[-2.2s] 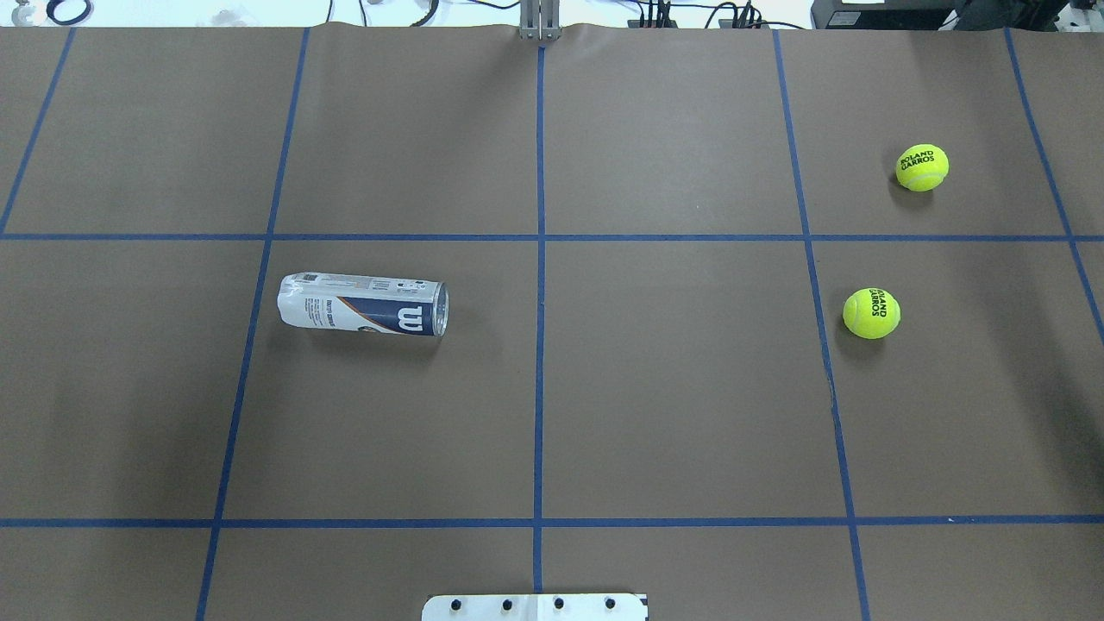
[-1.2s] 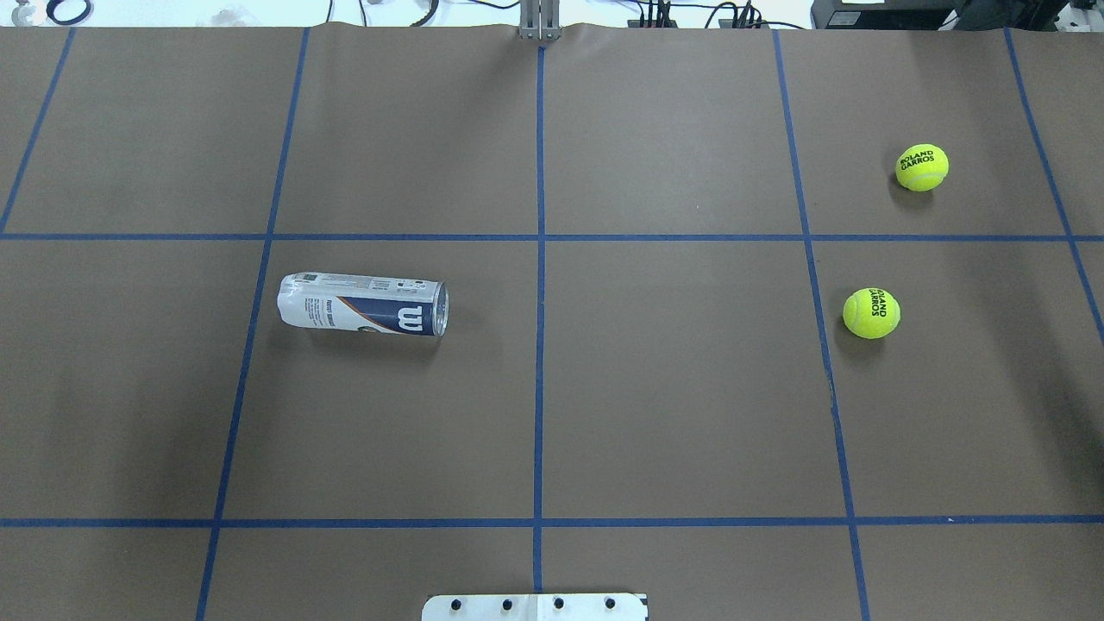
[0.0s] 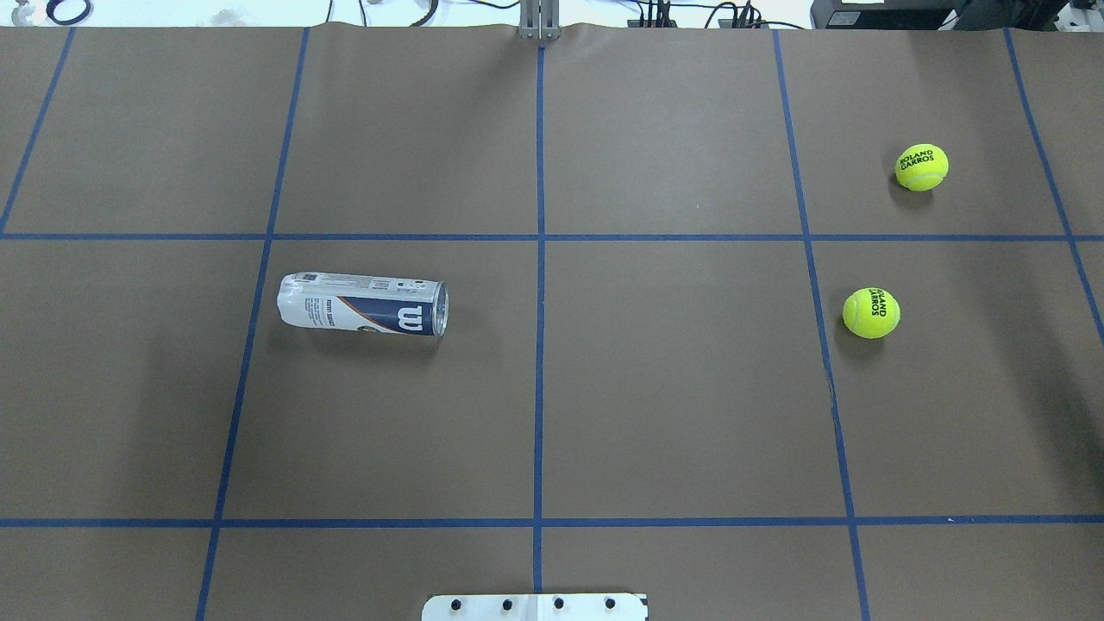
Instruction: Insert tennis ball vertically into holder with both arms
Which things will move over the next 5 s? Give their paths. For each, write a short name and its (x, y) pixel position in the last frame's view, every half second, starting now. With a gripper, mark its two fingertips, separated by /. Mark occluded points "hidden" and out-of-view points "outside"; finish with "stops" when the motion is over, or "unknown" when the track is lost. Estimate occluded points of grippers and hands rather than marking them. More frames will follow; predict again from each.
robot's left gripper: outside (61, 145)/(103, 167) (254, 159)/(286, 196) (368, 196)/(386, 253) (406, 222)/(409, 287) (445, 250)/(442, 315) (445, 271)/(437, 335) (444, 273)/(436, 335) stops

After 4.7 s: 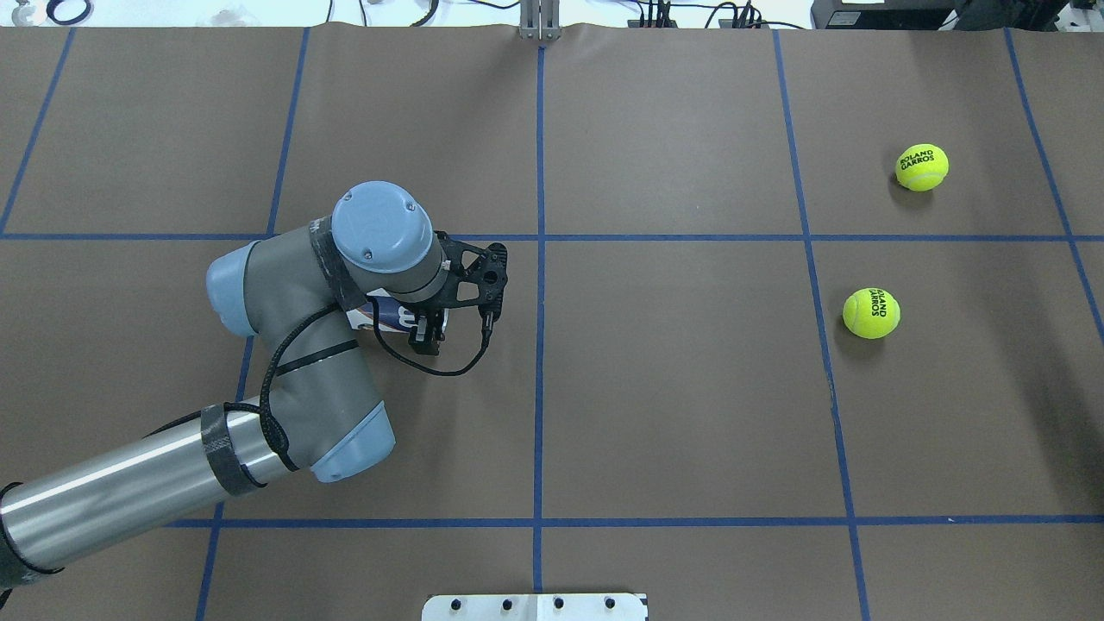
clear Wilson tennis ball can: (364, 304) (364, 302) (405, 277) (450, 248) (495, 220) (550, 214) (570, 221) (580, 225) (576, 227) stops
robot's left gripper: (443, 278)/(435, 337) (442, 280)/(434, 336) (449, 278)/(442, 329) (483, 237)/(480, 291) (537, 162)/(557, 221) (556, 151)/(593, 203) (575, 155)/(619, 205) (569, 160)/(614, 209) (565, 161)/(609, 210) stops
robot's right gripper: outside outside outside outside outside (1076, 246)/outside (1000, 264)/(1050, 258) (917, 294)/(970, 285) (873, 318)/(927, 306) (846, 314)/(903, 302) (839, 311)/(896, 300)

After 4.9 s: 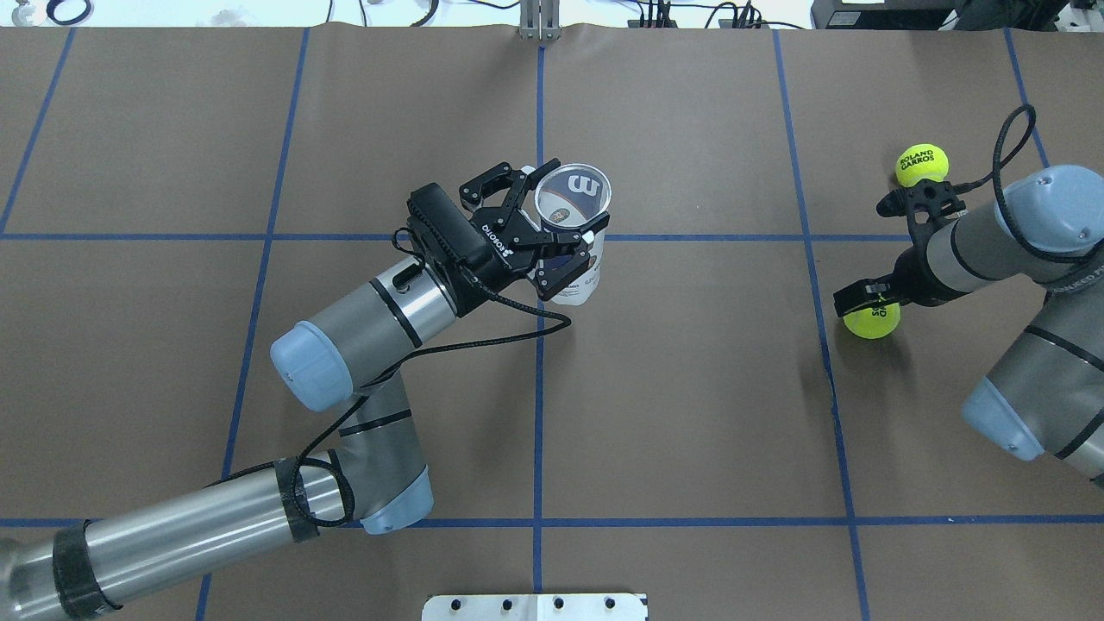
clear Wilson tennis ball can: (571, 233) (571, 233) (562, 237) (554, 243) (551, 256) (552, 267) (553, 276) stops
yellow tennis ball: (871, 312) (871, 312) (868, 314) (860, 313) (826, 293) (769, 247) (698, 206) (608, 189) (575, 202) (554, 218) (550, 235)
robot's left gripper: (560, 168)/(603, 214) (560, 168)/(603, 214) (558, 169)/(601, 215) (538, 182)/(579, 228) (539, 201)/(580, 247) (540, 210)/(581, 256) (541, 218)/(582, 265) stops
robot's right gripper: (838, 310)/(895, 299) (841, 316)/(897, 305) (844, 320)/(888, 311) (830, 320)/(870, 312) (775, 281)/(818, 274) (714, 233)/(763, 235) (660, 200)/(711, 211) (576, 183)/(633, 200) (531, 194)/(588, 212) (522, 214)/(579, 230) (518, 231)/(574, 245)

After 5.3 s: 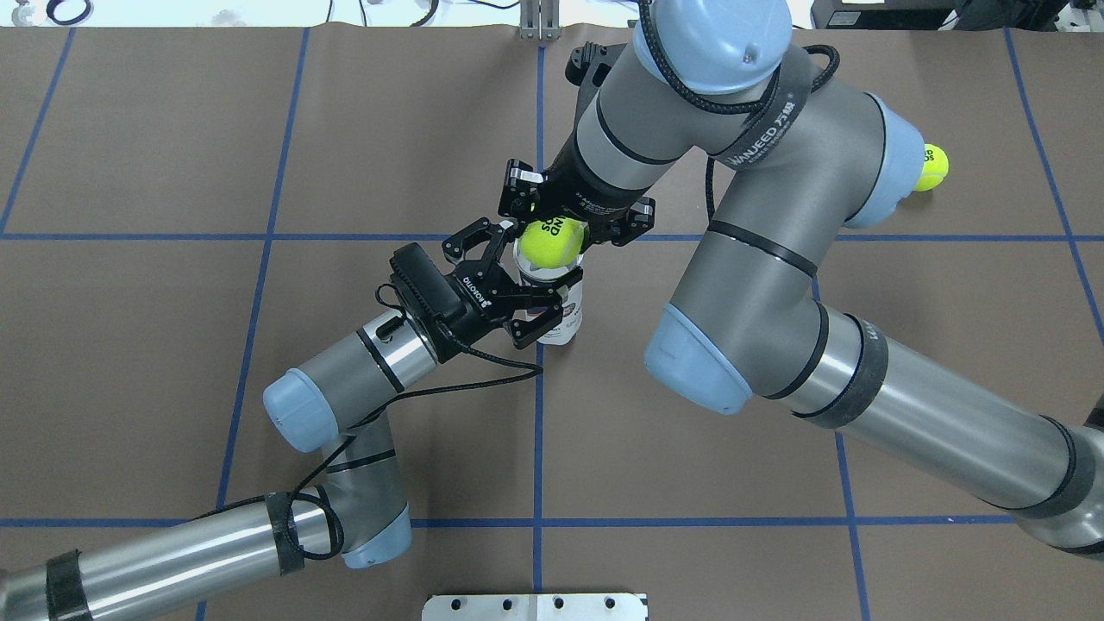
yellow tennis ball: (550, 238) (552, 240) (549, 266) hidden hidden hidden hidden hidden hidden hidden hidden
yellow tennis ball: (921, 167) (921, 167) (921, 167) hidden hidden hidden (921, 167) (921, 167) (921, 167) (916, 161) (873, 139)
robot's right gripper: (519, 233)/(575, 247) (520, 234)/(577, 248) (513, 229)/(590, 248) (523, 228)/(599, 247) (653, 182)/(723, 197) (809, 125)/(875, 128) (881, 130)/(942, 130) (892, 152)/(952, 148) (886, 176)/(943, 170) (892, 176)/(934, 172) (858, 135)/(903, 134)

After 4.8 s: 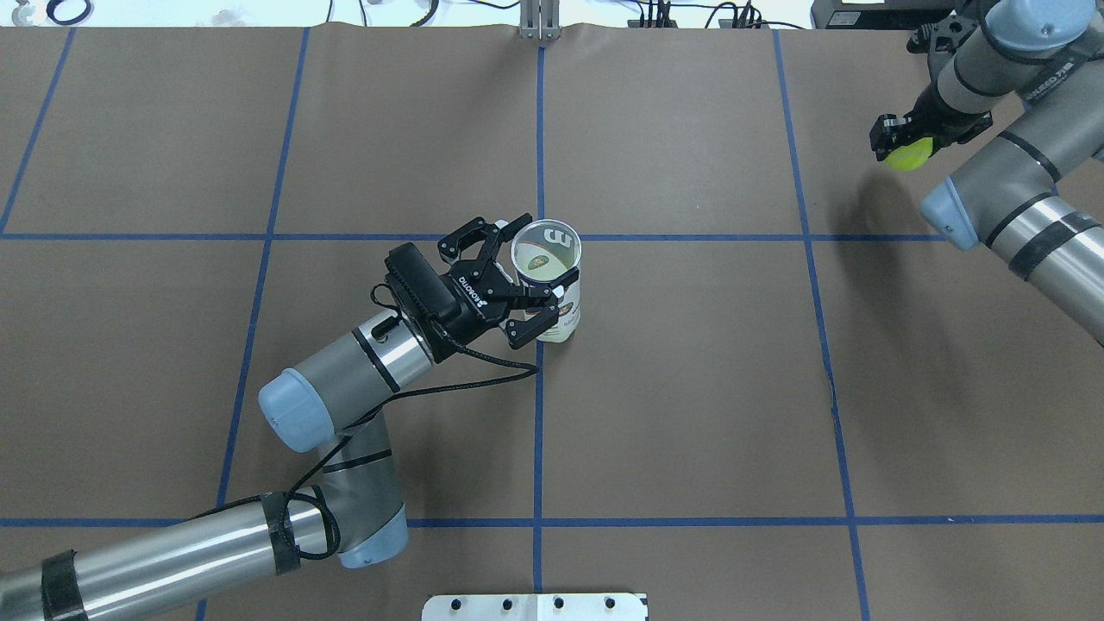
yellow tennis ball: (907, 147) (825, 128) (694, 163) (584, 200) (555, 220) (551, 242) (549, 264) (547, 276) stops
robot's left gripper: (531, 221)/(575, 270) (532, 222)/(575, 271) (532, 222)/(575, 271) (532, 222)/(575, 270) (532, 221)/(576, 270) (533, 221)/(576, 270) (532, 222)/(575, 271) (532, 222)/(575, 271) (531, 221)/(575, 271) (505, 217)/(553, 273) (355, 200)/(410, 252)
robot's right gripper: (878, 156)/(921, 153) (799, 128)/(845, 136) (662, 163)/(709, 185) (554, 194)/(604, 221) (522, 211)/(574, 238) (525, 233)/(576, 259) (526, 241)/(578, 266) (517, 231)/(590, 267) (578, 213)/(653, 251) (657, 203)/(732, 235) (731, 209)/(806, 226)

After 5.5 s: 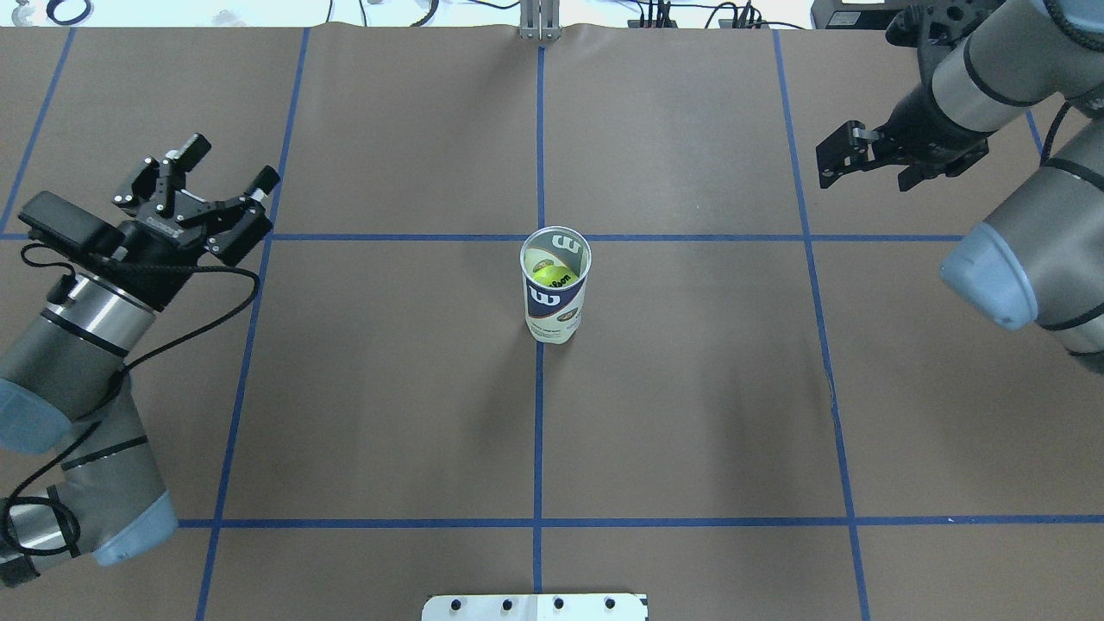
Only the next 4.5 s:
robot's left gripper: (208, 139)/(274, 170) (110, 76)/(186, 97) (48, 69)/(117, 79) (25, 100)/(100, 101) outside/(34, 135) outside outside outside outside outside
robot's right gripper: (820, 184)/(893, 187) (893, 153)/(963, 148) (925, 143)/(994, 137) (976, 135)/(1043, 130) (1031, 150)/(1097, 146) (1067, 171)/outside (1081, 188)/outside (1086, 193)/outside (1088, 198)/outside (1099, 201)/outside

